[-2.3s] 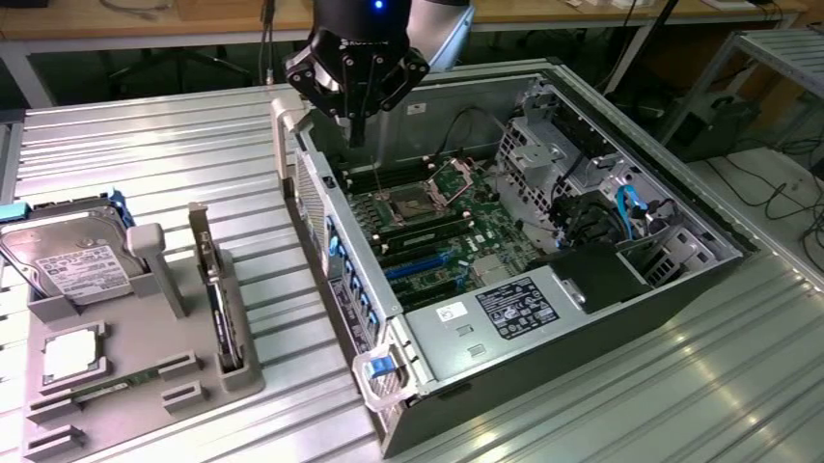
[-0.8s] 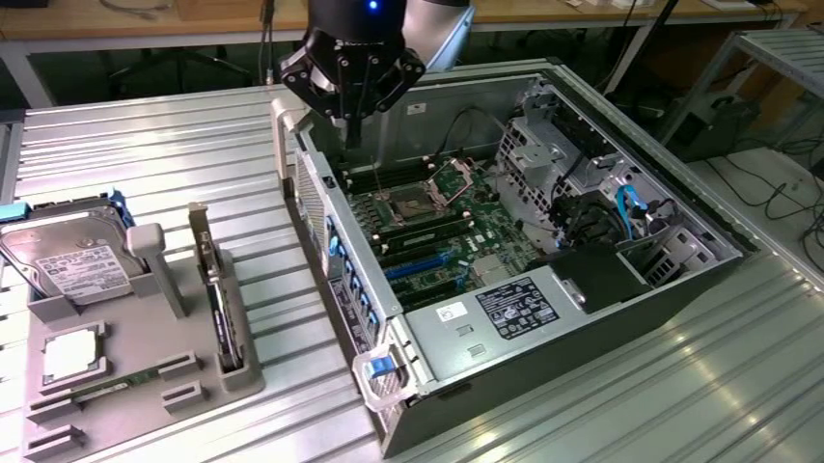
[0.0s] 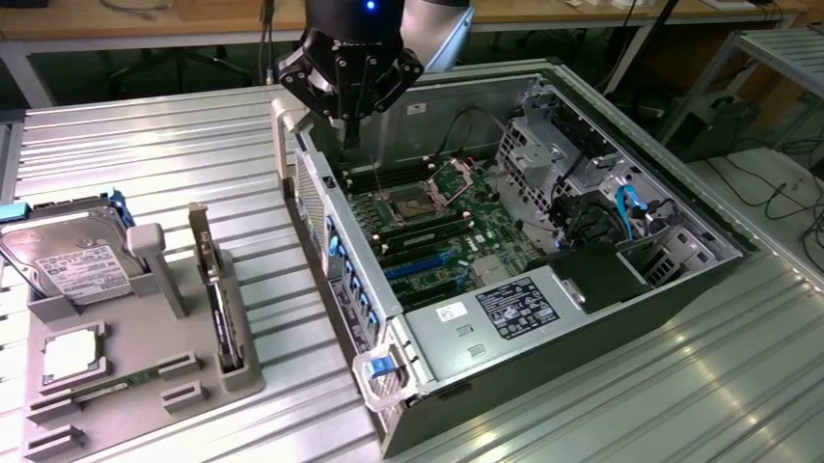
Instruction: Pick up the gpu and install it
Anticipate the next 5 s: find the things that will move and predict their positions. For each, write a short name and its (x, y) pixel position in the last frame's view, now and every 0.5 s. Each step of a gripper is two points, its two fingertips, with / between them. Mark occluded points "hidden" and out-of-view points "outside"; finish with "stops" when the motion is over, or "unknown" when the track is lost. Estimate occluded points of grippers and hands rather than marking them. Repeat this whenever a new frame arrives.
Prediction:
gripper: (350, 142)/(349, 143) (349, 143)/(348, 143) (347, 143)/(347, 143) (345, 144)/(345, 144) (342, 145)/(341, 145) (340, 147)/(339, 147) (337, 151)/(337, 151) (333, 154)/(333, 154) (328, 157)/(328, 157) (323, 162)/(322, 162) (315, 165)/(314, 166)

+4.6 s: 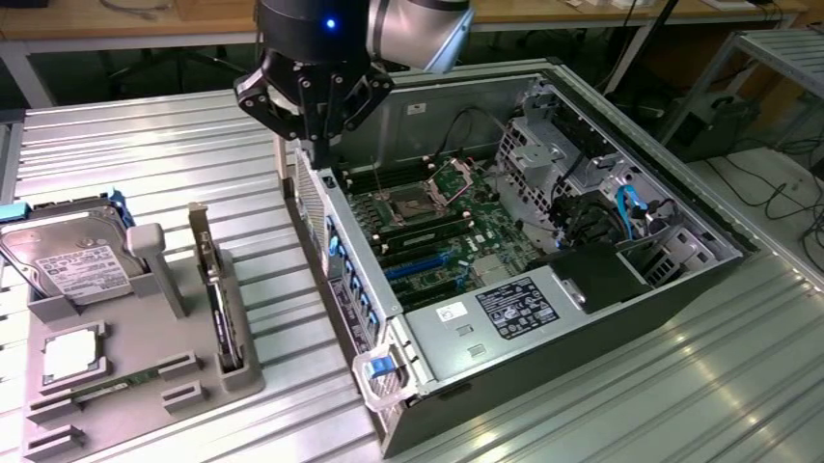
gripper: (321, 162)/(321, 163) (313, 166)/(312, 166) (301, 170)/(300, 170) (289, 174)/(289, 175) (277, 179)/(277, 179) (263, 183)/(262, 184) (249, 189)/(248, 189) (235, 195)/(234, 195) (217, 201)/(217, 201) (199, 206)/(198, 206) (184, 209)/(184, 210)

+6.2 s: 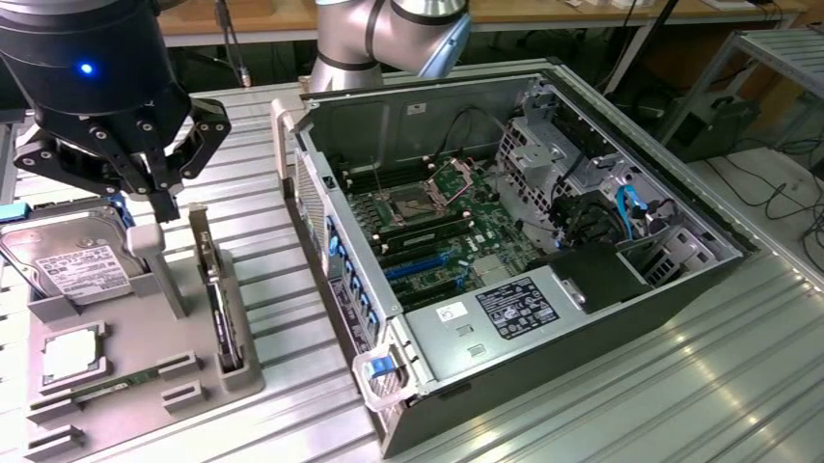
gripper: (169, 214)/(169, 214) (169, 214)/(169, 214) (170, 214)/(168, 214) (186, 210)/(151, 218) (198, 205)/(136, 220) (205, 208)/(131, 226) (208, 214)/(135, 231) (210, 220)/(138, 236) (213, 227)/(143, 244) (215, 233)/(146, 249) (217, 239)/(149, 255)

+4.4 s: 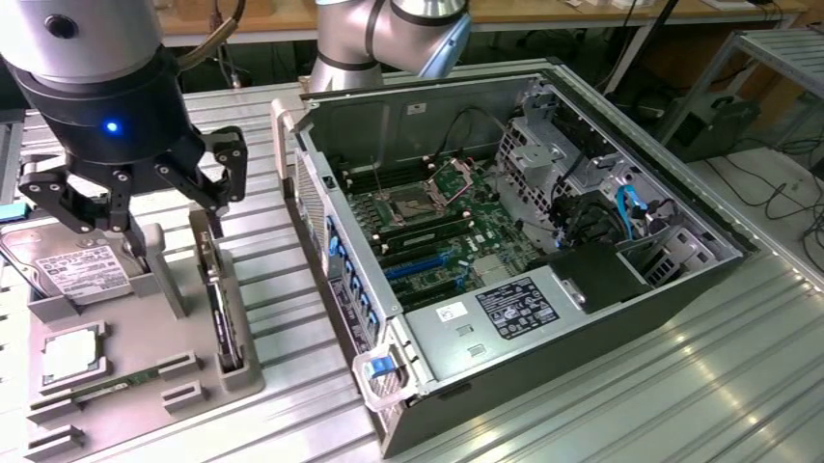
gripper: (215, 232)/(146, 248) (216, 237)/(148, 254) (219, 245)/(152, 261) (221, 254)/(156, 271) (224, 264)/(160, 281) (227, 272)/(163, 289) (231, 277)/(169, 294) (234, 282)/(173, 299) (235, 287)/(176, 304) (238, 291)/(179, 308) (240, 295)/(183, 312)

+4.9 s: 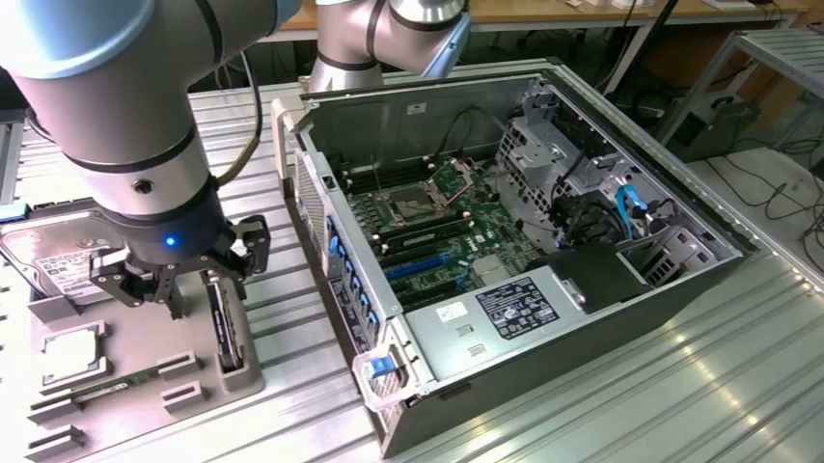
gripper: (240, 294)/(182, 311) (243, 299)/(186, 316) (244, 304)/(189, 320) (245, 309)/(191, 324) (243, 311)/(199, 324) (241, 311)/(202, 323) (237, 313)/(208, 322) (233, 315)/(214, 321) stops

